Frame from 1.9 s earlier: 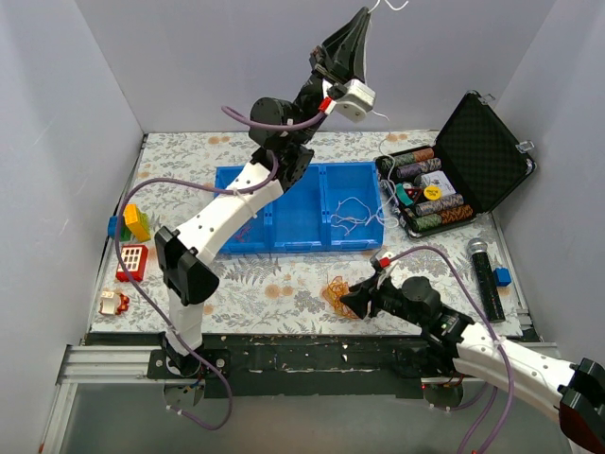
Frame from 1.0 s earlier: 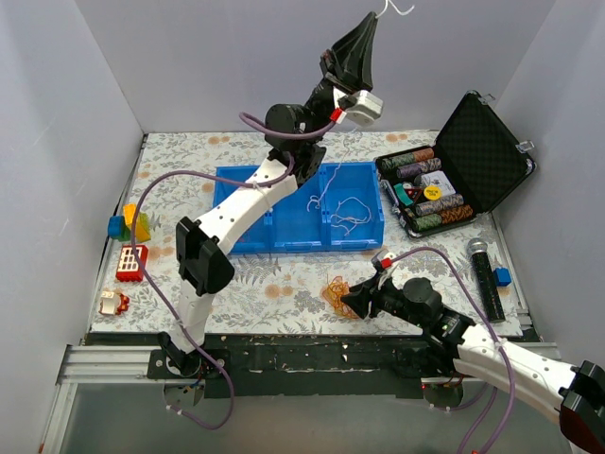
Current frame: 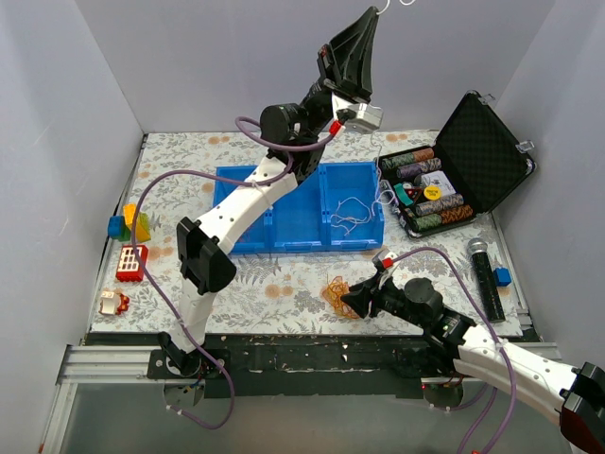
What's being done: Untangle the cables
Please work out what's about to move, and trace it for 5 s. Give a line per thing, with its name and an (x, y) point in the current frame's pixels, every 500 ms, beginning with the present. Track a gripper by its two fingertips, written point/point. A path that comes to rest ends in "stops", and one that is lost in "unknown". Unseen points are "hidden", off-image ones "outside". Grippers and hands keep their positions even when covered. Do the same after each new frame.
white cable: (380, 147) (371, 161) (347, 165) (342, 184) (342, 199) (350, 212) stops
robot's left gripper: (377, 9)/(379, 11) (380, 25)/(381, 26) (370, 21)/(372, 23) (362, 100)/(363, 101) (344, 146)/(345, 148) (358, 185)/(358, 186) (345, 184)/(355, 211) (327, 174)/(339, 210) (329, 266)/(326, 291) (335, 286)/(332, 297) (340, 280)/(338, 290)
robot's right gripper: (341, 296)/(349, 288) (341, 295)/(349, 287) (341, 296)/(349, 288) (341, 296)/(349, 288) (342, 295)/(349, 287) (342, 294)/(350, 287) (342, 295)/(350, 287) (342, 285)/(349, 277) (352, 267)/(362, 258) stops

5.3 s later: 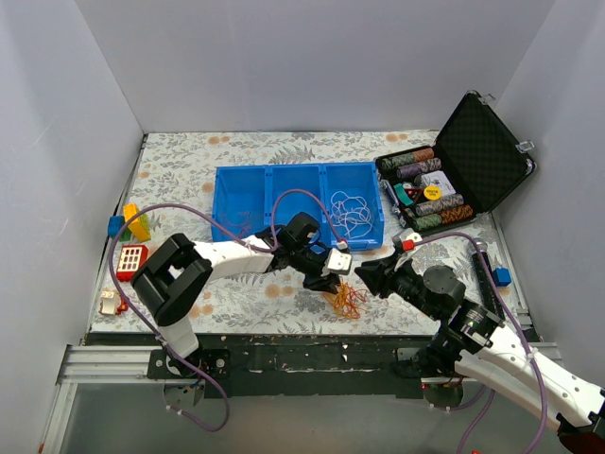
red cable: (345, 297) (345, 292) (344, 287) (345, 259) (337, 207) (305, 160) (275, 165) (244, 170) (231, 157) (215, 152) (216, 151)
yellow cable: (341, 298) (340, 296) (339, 294) (334, 289) stops
robot's left gripper: (340, 286)/(338, 293) (341, 274)/(341, 276) (337, 267)/(337, 269) (351, 225)/(351, 228) (340, 139)/(341, 142) (276, 45)/(279, 48) outside (208, 36)/(212, 37) (181, 44)/(184, 44) (197, 66)/(200, 66) (201, 61)/(203, 62)
robot's right gripper: (355, 268)/(361, 264) (347, 273)/(362, 261) (330, 273)/(346, 257) (322, 279)/(332, 267) (328, 295)/(337, 284) stops

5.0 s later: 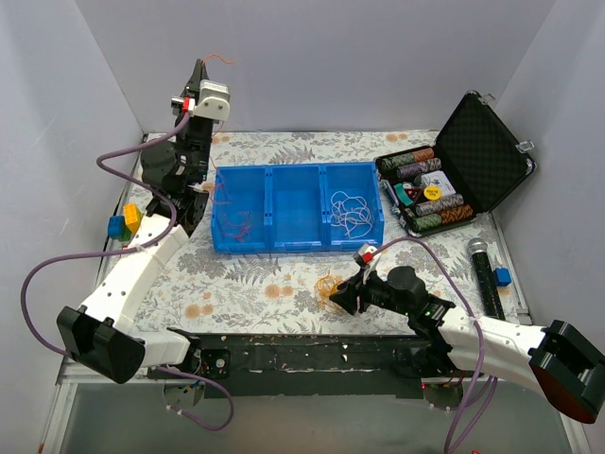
red cable: (216, 151) (219, 144) (221, 133) (219, 127) (223, 120) (242, 126) (243, 137) (238, 148) (227, 141) (228, 149) (236, 172)
robot's left gripper: (201, 60)/(204, 61) (205, 47)/(208, 48) (210, 33)/(213, 34) (207, 17)/(210, 18) outside outside (197, 6)/(200, 7) (199, 16)/(202, 17) (201, 26)/(203, 26) (207, 47)/(209, 48) (208, 67)/(210, 67)

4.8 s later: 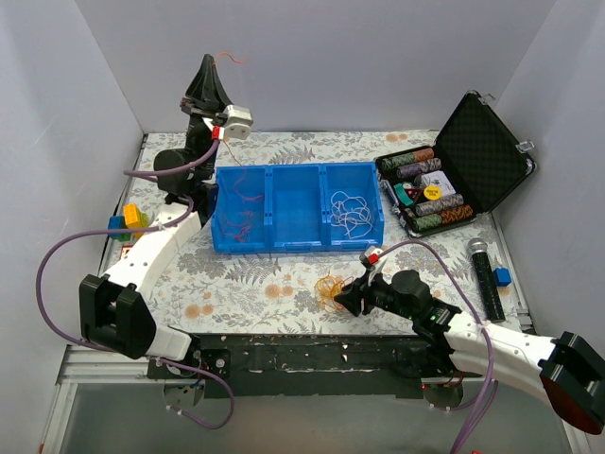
red cable: (235, 161) (238, 183) (243, 201) (245, 208) stops
red cable: (343, 294) (343, 294) (343, 294) (343, 294) (343, 294) (344, 294) (346, 292) (347, 282) (350, 254) (350, 219) (341, 217)
robot's left gripper: (208, 55)/(210, 56) (218, 107)/(220, 108) (239, 145)/(247, 153) (241, 164)/(242, 165) (238, 157)/(248, 169) (316, 218)/(319, 251) (327, 263)/(327, 287) (334, 277)/(333, 295) (318, 295)/(318, 297) (319, 263)/(319, 279) (317, 213)/(329, 243)
robot's right gripper: (334, 297)/(342, 288) (334, 297)/(342, 288) (336, 296)/(343, 288) (337, 296)/(345, 288) (337, 292)/(346, 284) (348, 273)/(362, 264) (351, 284)/(364, 278) (356, 292)/(356, 292) (361, 239)/(361, 239) (358, 218)/(358, 218) (347, 221)/(347, 221)

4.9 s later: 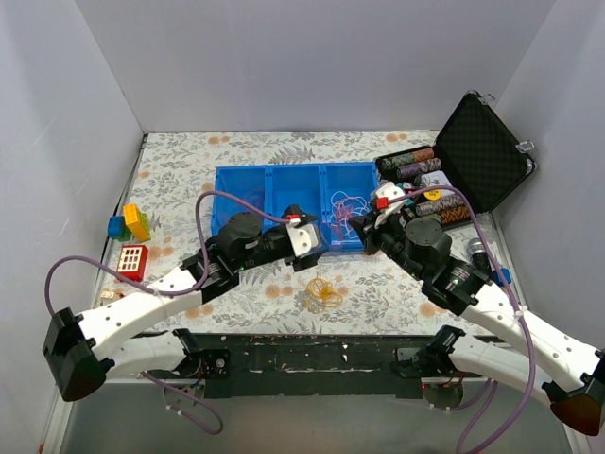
red cable: (342, 218) (337, 217) (305, 208) (255, 192) (250, 200) (250, 209) (264, 208) (262, 217) stops
robot's left gripper: (320, 220)/(329, 249) (323, 228)/(326, 236) (268, 154)/(270, 155) (237, 134)/(239, 134) (234, 151)/(236, 151) (224, 149)/(244, 158) (280, 196)/(293, 224) (284, 220)/(296, 245) (248, 207)/(262, 230) (261, 231)/(266, 257) (263, 230)/(267, 254)
robot's right gripper: (350, 219)/(350, 219) (340, 225)/(340, 225) (337, 229)/(345, 222) (336, 236)/(346, 228) (338, 239)/(347, 231) (340, 241)/(349, 234) (338, 283)/(348, 274) (325, 288)/(335, 278) (325, 281)/(335, 271) stops

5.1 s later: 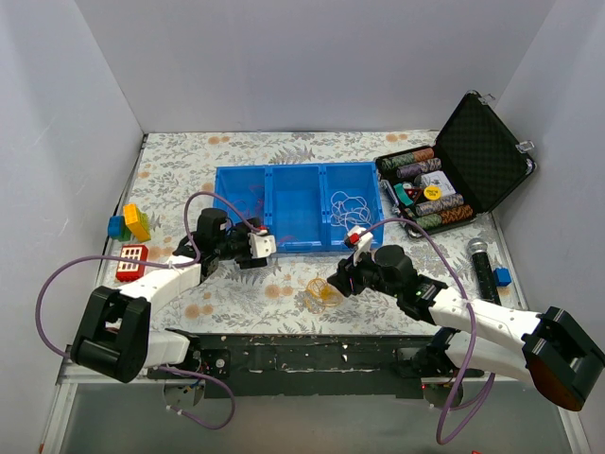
red cable: (265, 221) (265, 221) (265, 221) (265, 220) (267, 213) (254, 202) (251, 212) stops
yellow cable: (323, 293) (323, 293) (323, 293) (323, 293) (323, 293) (323, 293) (323, 293) (323, 294) (322, 294) (320, 287) (314, 273)
robot's left gripper: (263, 231)/(267, 254) (264, 238)/(266, 248) (265, 241)/(266, 249) (266, 242)/(266, 246) (264, 226)/(265, 227) (245, 190)/(246, 191) (240, 199)/(250, 207) (257, 188)/(271, 208) (290, 256)/(294, 279) (292, 263)/(296, 285) (298, 247)/(307, 270)
robot's right gripper: (327, 279)/(336, 270) (329, 279)/(337, 270) (330, 277)/(338, 270) (331, 275)/(339, 268) (331, 275)/(339, 268) (331, 275)/(338, 269) (331, 275)/(339, 268) (326, 285)/(340, 273) (317, 279)/(330, 268) (316, 272)/(316, 272) (313, 257)/(313, 257)

